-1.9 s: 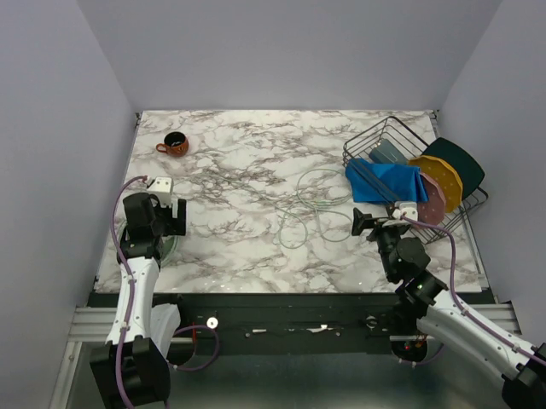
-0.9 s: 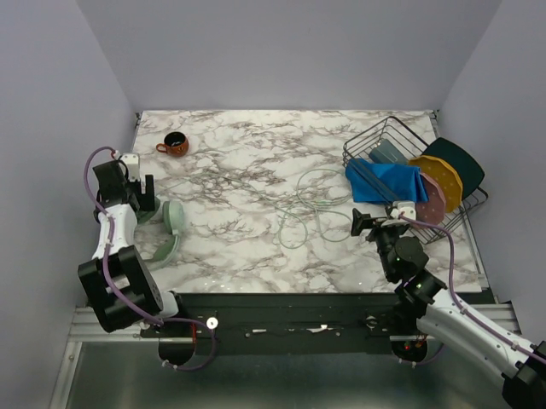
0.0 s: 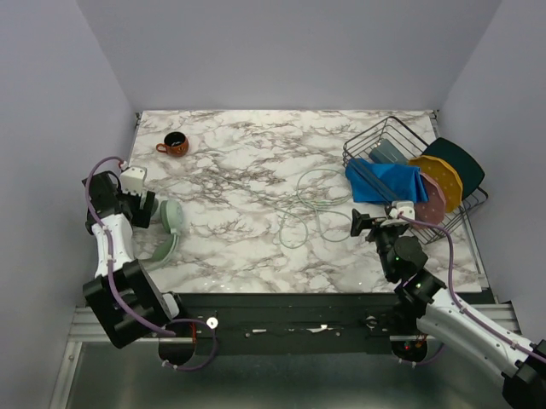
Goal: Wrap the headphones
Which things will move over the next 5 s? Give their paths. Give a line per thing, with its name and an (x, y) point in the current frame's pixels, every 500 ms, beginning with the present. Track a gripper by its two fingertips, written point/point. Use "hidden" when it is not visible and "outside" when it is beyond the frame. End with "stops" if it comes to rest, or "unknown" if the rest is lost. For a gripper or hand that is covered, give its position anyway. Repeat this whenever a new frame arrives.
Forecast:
mint green headphones: (155, 230) (170, 217) (185, 204) (235, 212) (266, 228) (263, 236) (261, 238) (262, 239) (260, 229) (264, 200) (261, 193)
mint green headphone cable: (294, 204) (295, 202) (296, 200) (306, 205) (313, 210) (314, 216) (315, 220) (317, 223) (316, 238) stops
robot's left gripper: (116, 209)/(144, 216) (132, 215)/(145, 219) (156, 192)/(156, 192) (236, 173)/(236, 173) (258, 201)/(258, 201) (255, 207)/(255, 207) (255, 210)/(255, 210) (256, 211)/(256, 211) (247, 173)/(261, 204) (224, 164)/(245, 188) (229, 171)/(230, 173)
robot's right gripper: (354, 208)/(384, 206) (354, 209)/(384, 207) (339, 205)/(367, 195) (298, 203)/(313, 168) (280, 223)/(281, 187) (276, 222)/(279, 188) (274, 215)/(277, 190) (276, 219)/(280, 196) (280, 207)/(284, 196) (292, 187)/(302, 179) (296, 187)/(305, 180)

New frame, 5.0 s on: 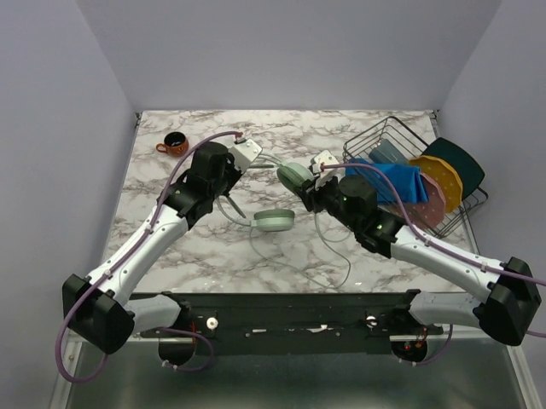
mint green headphones: (261, 193) (253, 195) (234, 167) (227, 147) (220, 126) (221, 132) (242, 163) (269, 201) (278, 224) (279, 235) (282, 205)
mint green headphone cable: (314, 238) (312, 238) (299, 218) (297, 207) (295, 196) (298, 195) (311, 200) (320, 204) (320, 203) (320, 200) (322, 204)
robot's left gripper: (229, 171)/(230, 172) (224, 170)/(224, 170) (194, 150)/(194, 150) (168, 110)/(168, 110) (167, 108)/(167, 108) (166, 106)/(166, 106) (197, 150)/(197, 150) (247, 173)/(247, 173) (261, 186)/(261, 186) (267, 192)/(267, 192) (258, 164)/(258, 164)
robot's right gripper: (296, 187)/(305, 180) (278, 195)/(299, 173) (297, 200)/(318, 170) (302, 230)/(322, 208) (289, 225)/(305, 214) (292, 217)/(292, 217) (335, 185)/(335, 185) (332, 153)/(332, 153) (322, 132)/(322, 132) (309, 140)/(309, 140) (283, 164)/(292, 157)

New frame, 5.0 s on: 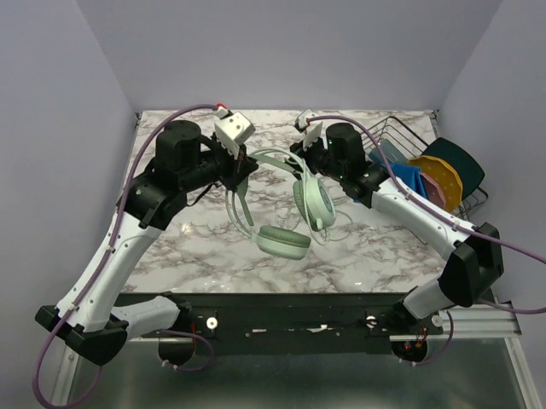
mint green headphones: (282, 204) (273, 157) (249, 113) (207, 90) (198, 119) (239, 178) (255, 197) (258, 202) (259, 201) (254, 176) (254, 152)
mint green headphone cable: (322, 204) (314, 192) (288, 170) (247, 170) (252, 183) (256, 192) (277, 194) (283, 194) (283, 191) (263, 168) (256, 153)
robot's left gripper: (258, 164)/(258, 164) (229, 127)/(229, 127) (198, 104)/(198, 104) (160, 105)/(160, 105) (145, 125)/(145, 125) (195, 151)/(195, 151) (220, 163)/(220, 163) (231, 174)/(231, 174) (229, 169)/(229, 169) (212, 141)/(212, 141) (201, 117)/(201, 117)
robot's right gripper: (283, 164)/(292, 157) (275, 186)/(285, 179) (271, 198)/(273, 197) (252, 223)/(252, 223) (244, 246)/(244, 246) (273, 194)/(273, 194) (295, 166)/(295, 166) (290, 160)/(294, 156) (267, 166)/(277, 157) (257, 183)/(266, 175) (254, 189)/(263, 183)

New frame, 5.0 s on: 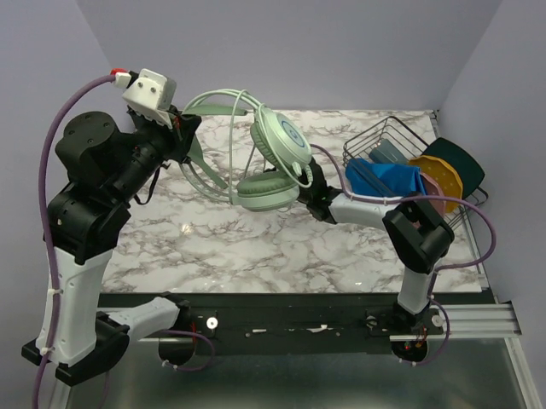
mint green headphones: (254, 152) (241, 129) (228, 107) (231, 132) (238, 176) (251, 201) (250, 189) (241, 170) (234, 160) (238, 161) (254, 184)
mint green headphone cable: (256, 153) (242, 150) (229, 146) (236, 166) (252, 195) (268, 201) (271, 198) (268, 193) (267, 190) (272, 190) (273, 188)
robot's left gripper: (200, 115)/(200, 115) (190, 107)/(190, 107) (171, 93)/(171, 93) (163, 111)/(163, 111) (193, 142)/(193, 142) (219, 162)/(219, 162) (208, 154)/(208, 154) (196, 131)/(196, 131) (194, 130)/(194, 130) (195, 128)/(195, 128) (220, 152)/(220, 152)
robot's right gripper: (254, 189)/(263, 183) (260, 203)/(262, 201) (242, 238)/(242, 237) (245, 251)/(245, 250) (295, 223)/(295, 223) (313, 179)/(314, 179) (312, 164)/(313, 164) (320, 176)/(321, 175) (326, 180)/(327, 180) (327, 172)/(328, 171) (311, 142)/(312, 142)

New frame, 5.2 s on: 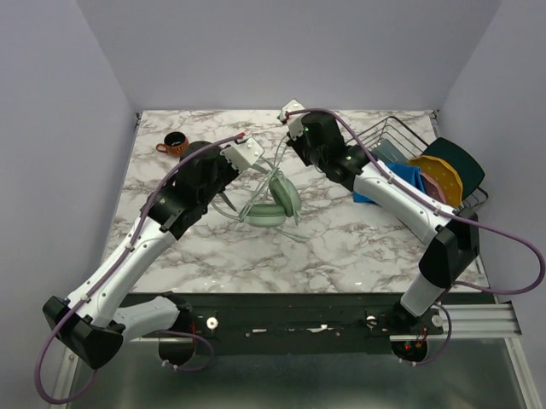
mint green headphones: (260, 194) (264, 193) (267, 167) (271, 154) (270, 150) (270, 149) (268, 144) (266, 139) (268, 136) (251, 105) (249, 123)
mint green headphone cable: (273, 187) (270, 190) (272, 185) (273, 171) (269, 170) (266, 174) (266, 169) (266, 166) (265, 165) (252, 162) (250, 177)
robot's left gripper: (225, 160)/(225, 160) (228, 170)/(228, 170) (220, 133)/(220, 133) (222, 126)/(222, 126) (219, 124)/(219, 124) (218, 122)/(218, 122) (216, 118)/(216, 118) (211, 110)/(211, 110) (211, 108)/(211, 108) (190, 88)/(190, 88) (191, 109)/(191, 109)
robot's right gripper: (303, 146)/(303, 145) (286, 171)/(298, 158) (288, 207)/(301, 193) (301, 203)/(321, 186) (319, 186)/(343, 174) (281, 235)/(298, 209) (258, 201)/(279, 179) (258, 189)/(277, 174) (260, 182)/(260, 182) (247, 216)/(247, 216) (240, 235)/(240, 235)

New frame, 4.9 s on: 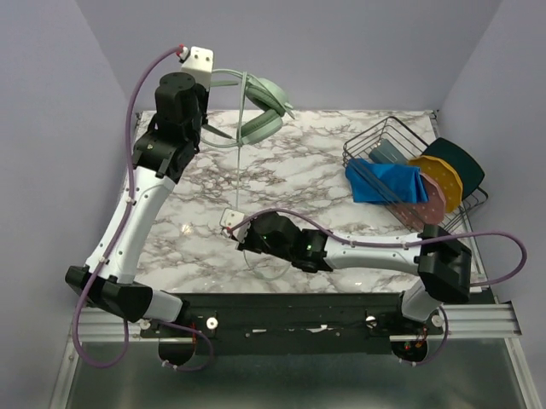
mint green headphones: (247, 109) (253, 162) (267, 201) (276, 207) (283, 219) (287, 196) (286, 173) (281, 154) (250, 110) (240, 146) (264, 191)
mint green headphone cable: (247, 170) (258, 197) (278, 213) (286, 215) (289, 217) (290, 195) (289, 173) (284, 158) (254, 134) (242, 167) (263, 193)
robot's left gripper: (189, 95)/(189, 95) (201, 140)/(201, 140) (229, 160)/(229, 160) (240, 170)/(240, 170) (254, 187)/(254, 187) (253, 160)/(253, 160) (244, 134)/(244, 134) (233, 124)/(233, 124) (197, 105)/(197, 105) (188, 138)/(188, 138) (223, 167)/(223, 167)
robot's right gripper: (237, 232)/(237, 232) (262, 232)/(262, 232) (309, 197)/(309, 197) (309, 176)/(310, 176) (303, 173)/(308, 168) (282, 178)/(295, 165) (274, 190)/(288, 179) (283, 198)/(286, 196) (258, 220)/(258, 220) (263, 239)/(263, 239) (287, 215)/(287, 215)

